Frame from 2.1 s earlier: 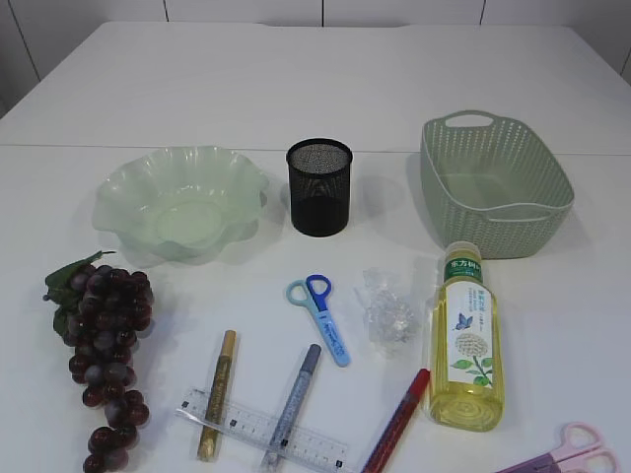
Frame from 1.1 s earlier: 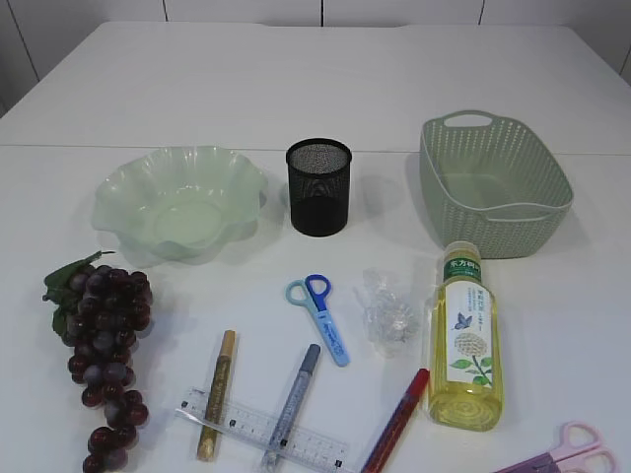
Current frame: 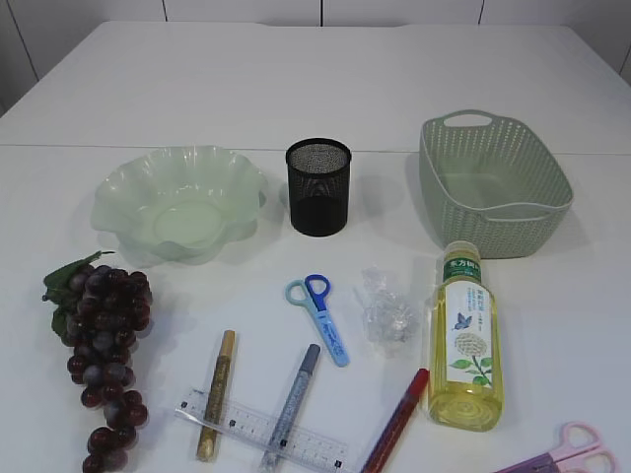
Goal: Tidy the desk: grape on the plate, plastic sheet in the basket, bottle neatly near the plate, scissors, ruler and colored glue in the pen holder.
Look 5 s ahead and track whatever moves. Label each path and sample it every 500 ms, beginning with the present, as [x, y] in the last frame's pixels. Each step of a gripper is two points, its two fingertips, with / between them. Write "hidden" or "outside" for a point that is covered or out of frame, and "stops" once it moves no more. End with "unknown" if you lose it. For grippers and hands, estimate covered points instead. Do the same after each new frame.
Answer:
robot's left gripper: outside outside outside outside [5, 295]/[82, 281] [25, 330]/[98, 322] [59, 314]/[127, 301] [66, 336]/[133, 324] [74, 350]/[138, 339] [81, 342]/[142, 331] [78, 348]/[138, 337]

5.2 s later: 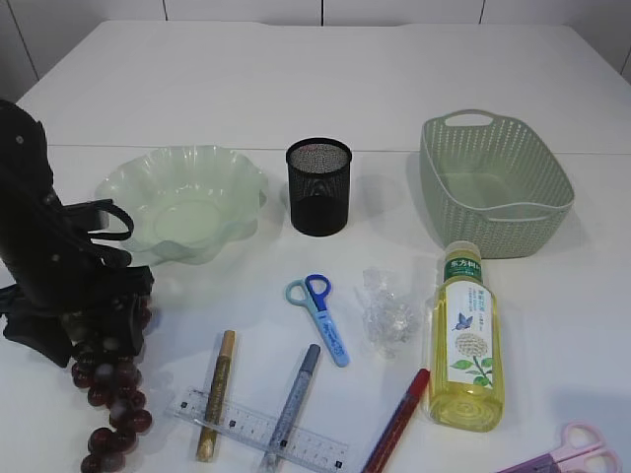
bunch of dark purple grapes: [107, 354] [106, 355] [105, 355] [97, 348] [88, 336] [75, 305] [72, 254] [89, 190] [106, 127] [123, 88] [142, 115]
robot's left gripper: [78, 358]/[138, 348] [88, 362]/[133, 354] [95, 360]/[111, 358] [75, 348]/[91, 347] [65, 331]/[80, 330] [51, 304]/[67, 303] [23, 270]/[40, 268] [26, 177]/[43, 174] [51, 94]/[66, 91] [97, 97]/[112, 96] [130, 133]/[146, 133]

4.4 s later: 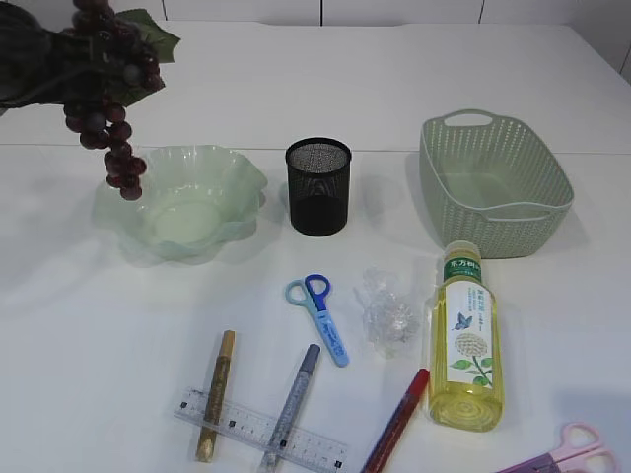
bunch of dark purple grapes: [118, 81] [137, 107] [155, 134] [166, 150] [165, 166] [163, 197] stops
robot's left gripper: [84, 93]/[99, 91] [125, 118]/[140, 117] [136, 152]/[154, 152] [137, 149]/[158, 149] [134, 152]/[158, 152] [133, 149]/[161, 148] [111, 148]/[141, 149] [90, 135]/[122, 136] [85, 139]/[128, 139] [65, 93]/[111, 90] [6, 20]/[55, 10]
robot's right gripper: outside outside outside outside outside outside outside outside outside outside [541, 261]/[609, 266]

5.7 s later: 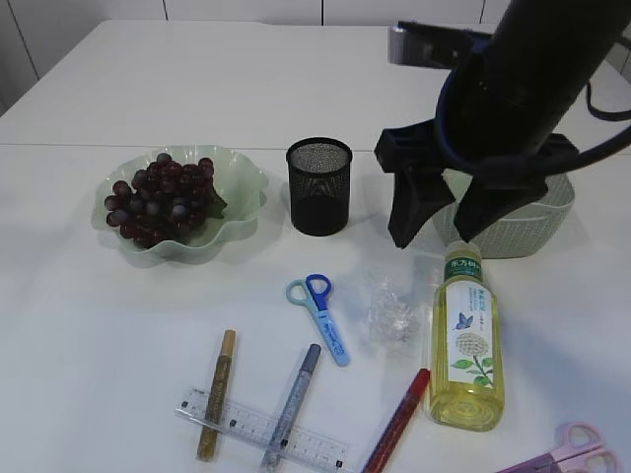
crumpled clear plastic sheet: [388, 313] [388, 313] [390, 314] [391, 315] [393, 317] [393, 317] [393, 318] [393, 319] [395, 322] [397, 325] [381, 282]
robot's right gripper: [397, 237]/[455, 231] [382, 234]/[438, 226] [372, 269]/[424, 255] [364, 287]/[414, 273] [365, 302]/[413, 286] [369, 310]/[416, 293] [367, 320]/[413, 304] [365, 320]/[411, 304] [376, 316]/[400, 308] [385, 313]/[389, 312] [374, 290]/[377, 289]

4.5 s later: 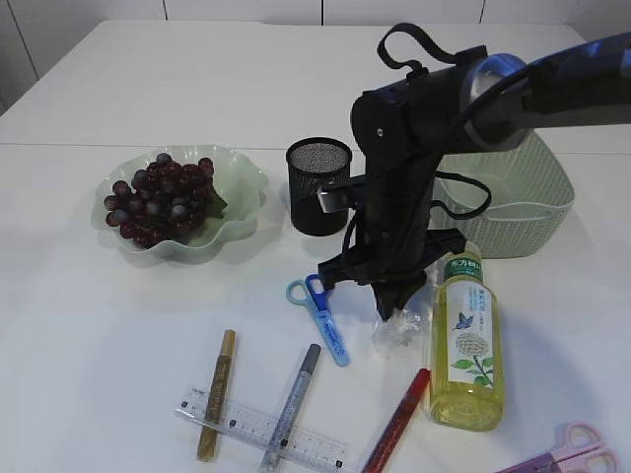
crumpled clear plastic sheet: [397, 325] [380, 280] [364, 194] [448, 140] [513, 133] [505, 154] [503, 160] [489, 176] [473, 187] stops
robot's right gripper: [385, 313]/[388, 312] [372, 286]/[375, 285] [344, 175]/[347, 174] [446, 120]/[448, 120] [507, 117]/[510, 118] [501, 141]/[504, 141] [493, 141]/[521, 141] [481, 141]/[522, 143] [474, 142]/[515, 145] [483, 119]/[527, 124] [530, 154]/[582, 163]

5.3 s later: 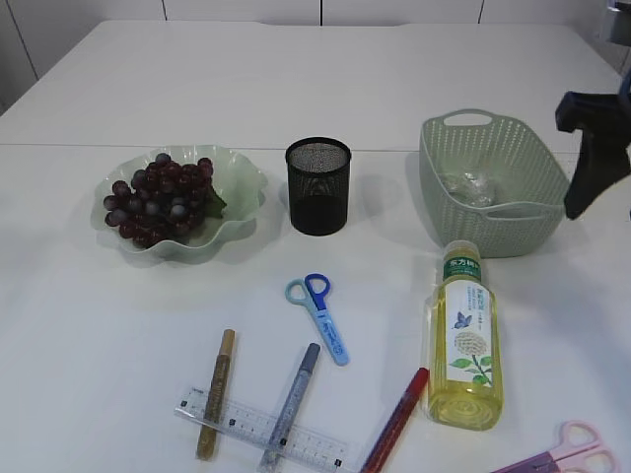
robot's right gripper: [570, 204]/[629, 216] [572, 244]/outside [532, 265]/[609, 286] [497, 274]/[565, 293] [460, 304]/[525, 316] [455, 318]/[520, 329] [444, 344]/[521, 358] [435, 359]/[509, 373] [425, 359]/[498, 370] [425, 385]/[496, 392] [425, 384]/[494, 393]

